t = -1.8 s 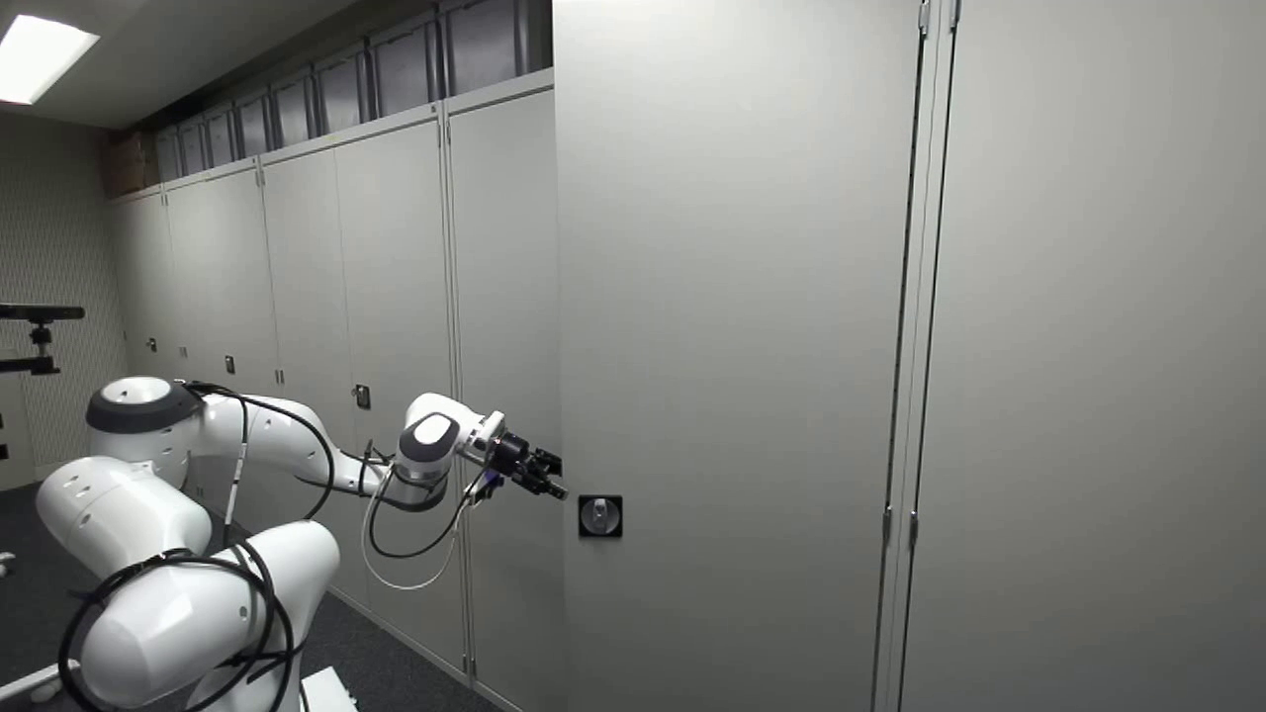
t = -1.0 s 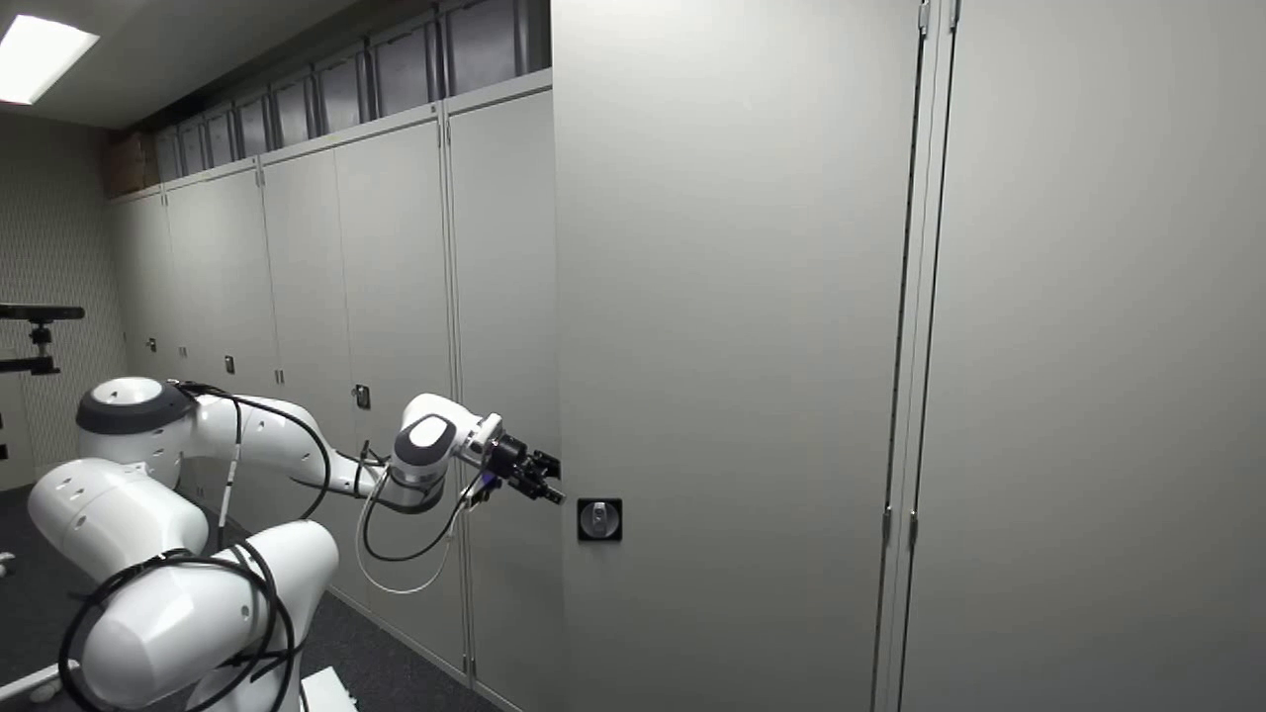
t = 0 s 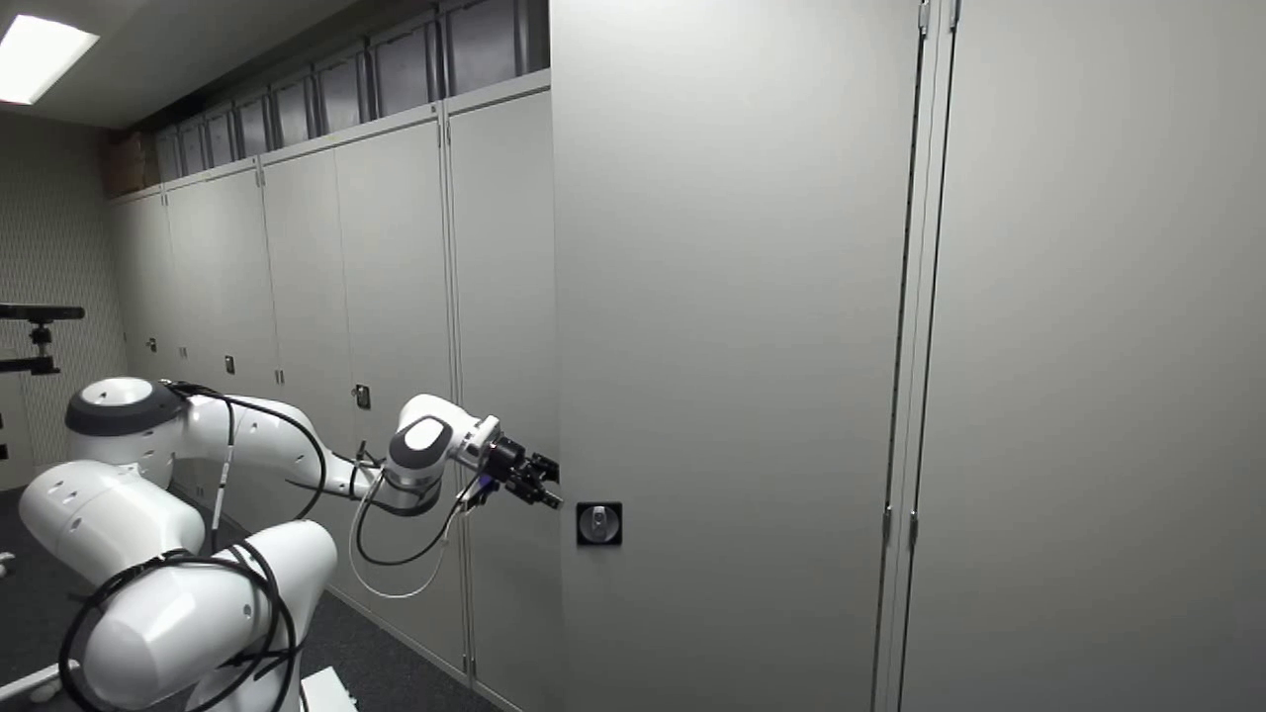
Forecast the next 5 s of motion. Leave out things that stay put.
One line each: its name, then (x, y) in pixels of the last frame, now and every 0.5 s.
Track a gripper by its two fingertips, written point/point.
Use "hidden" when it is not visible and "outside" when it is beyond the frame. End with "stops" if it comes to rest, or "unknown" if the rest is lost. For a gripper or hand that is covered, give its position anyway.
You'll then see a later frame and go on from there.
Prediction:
gripper: (563, 503)/(575, 485) (562, 507)/(574, 489) (560, 514)/(573, 494) (560, 518)/(574, 497) (561, 519)/(576, 498) (561, 519)/(576, 498) (560, 516)/(574, 497) (555, 508)/(566, 491) (552, 495)/(559, 480) (548, 483)/(553, 470) (552, 473)/(555, 462)

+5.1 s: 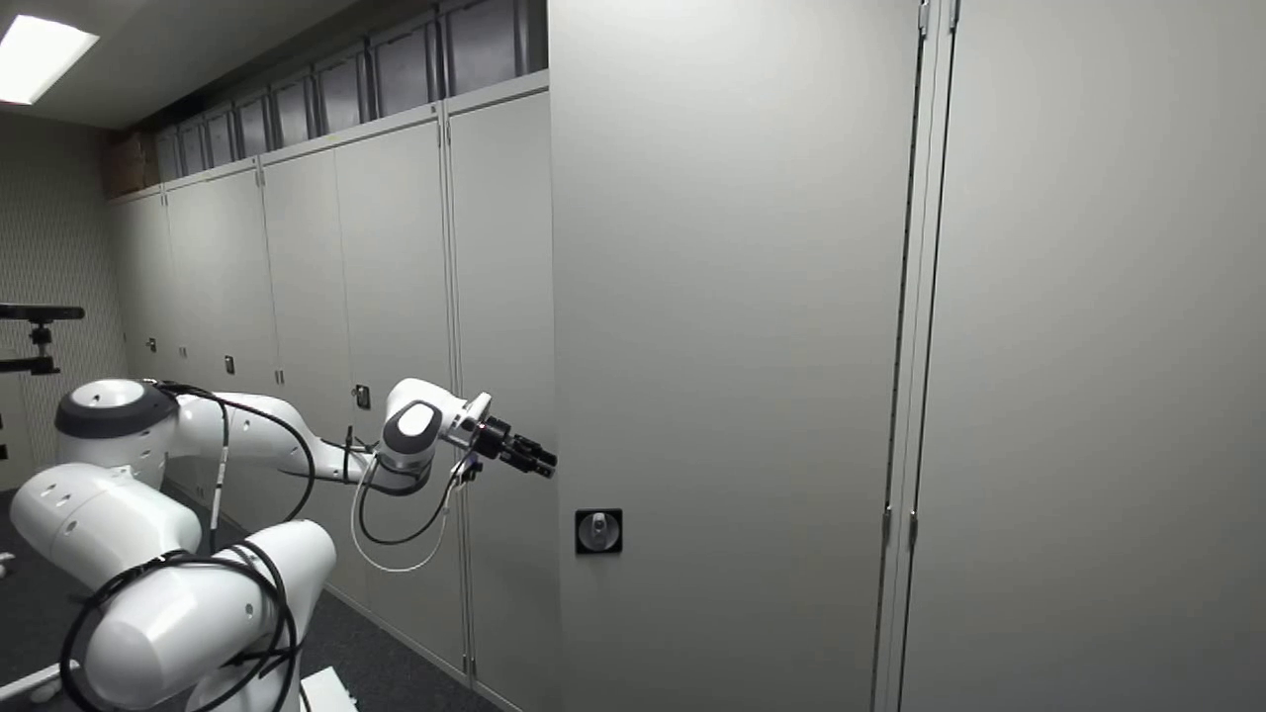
gripper: (554, 471)/(557, 461) (567, 464)/(570, 455) (568, 460)/(574, 451) (566, 458)/(577, 449) (565, 455)/(582, 447) (563, 455)/(585, 448) (569, 454)/(593, 448) (574, 453)/(598, 447) stops

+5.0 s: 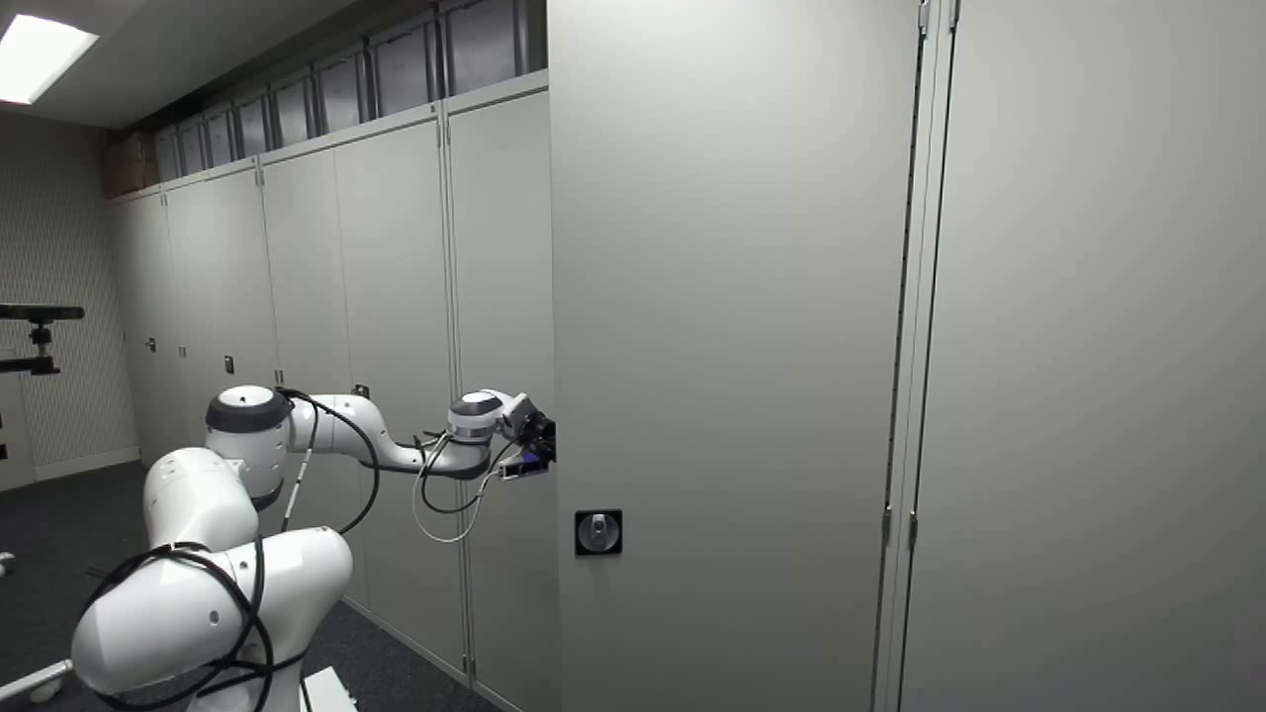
gripper: (577, 461)/(603, 455) (578, 466)/(606, 460) (578, 467)/(607, 461) (576, 468)/(607, 462) (576, 469)/(608, 462) (579, 474)/(611, 466) (580, 479)/(612, 470) (581, 485)/(615, 475) (583, 491)/(618, 481) (584, 497)/(620, 487) (586, 502)/(622, 491)

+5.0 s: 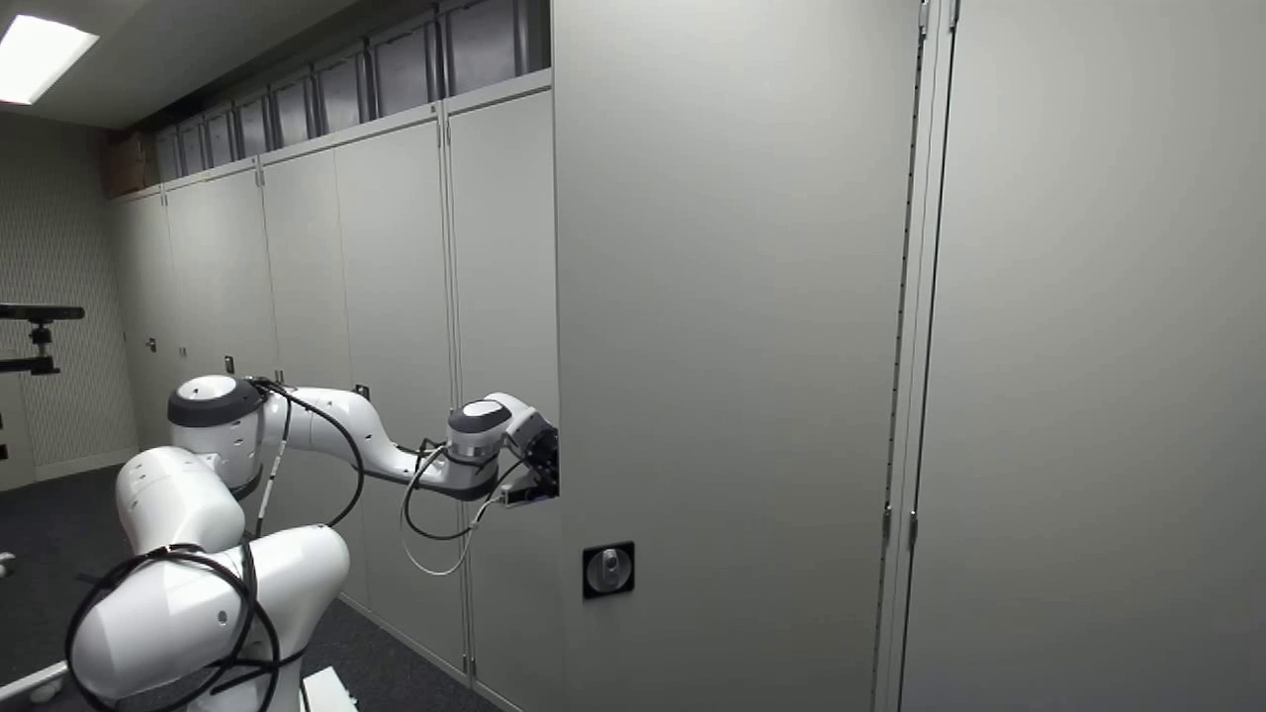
gripper: (586, 502)/(622, 491) (587, 504)/(624, 492) (589, 508)/(627, 495) (591, 511)/(630, 498) (594, 515)/(633, 502) (598, 521)/(637, 508) (604, 529)/(643, 515) (608, 536)/(649, 522) stops

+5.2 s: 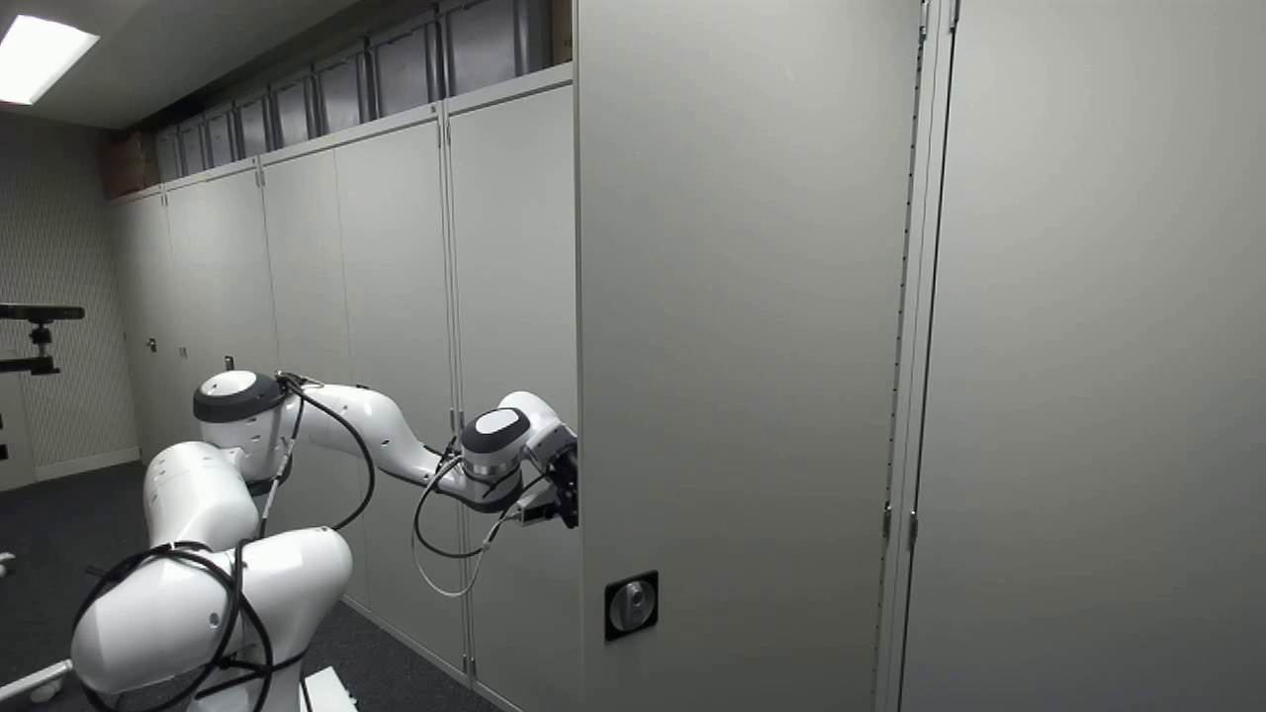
gripper: (609, 538)/(650, 524) (609, 538)/(650, 524) (609, 538)/(650, 524) (609, 538)/(650, 524) (609, 538)/(650, 524) (608, 538)/(649, 524) (608, 540)/(649, 526) (610, 544)/(653, 530) (617, 550)/(661, 535) (625, 558)/(668, 540) (635, 568)/(677, 547)

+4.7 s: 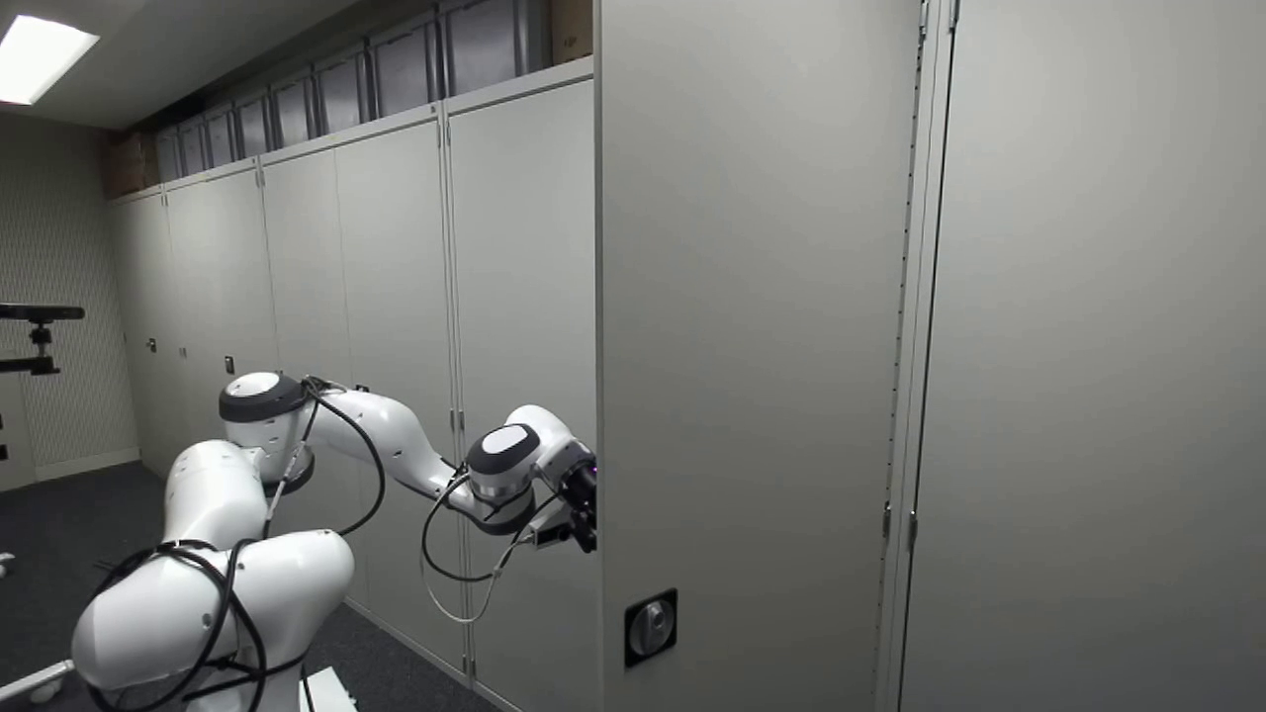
gray cabinet door: (748, 356) (753, 356) (758, 356) (765, 356) (770, 356) (778, 356) (784, 356) (790, 356) (797, 356) (806, 356) (815, 356)
gripper: (629, 562)/(672, 543) (641, 574)/(682, 551) (651, 583)/(691, 558) (660, 591)/(700, 565) (673, 601)/(711, 573) (684, 607)/(721, 579) (694, 614)/(729, 584) (704, 620)/(737, 589) (710, 634)/(744, 601) (715, 647)/(750, 613) (720, 667)/(758, 632)

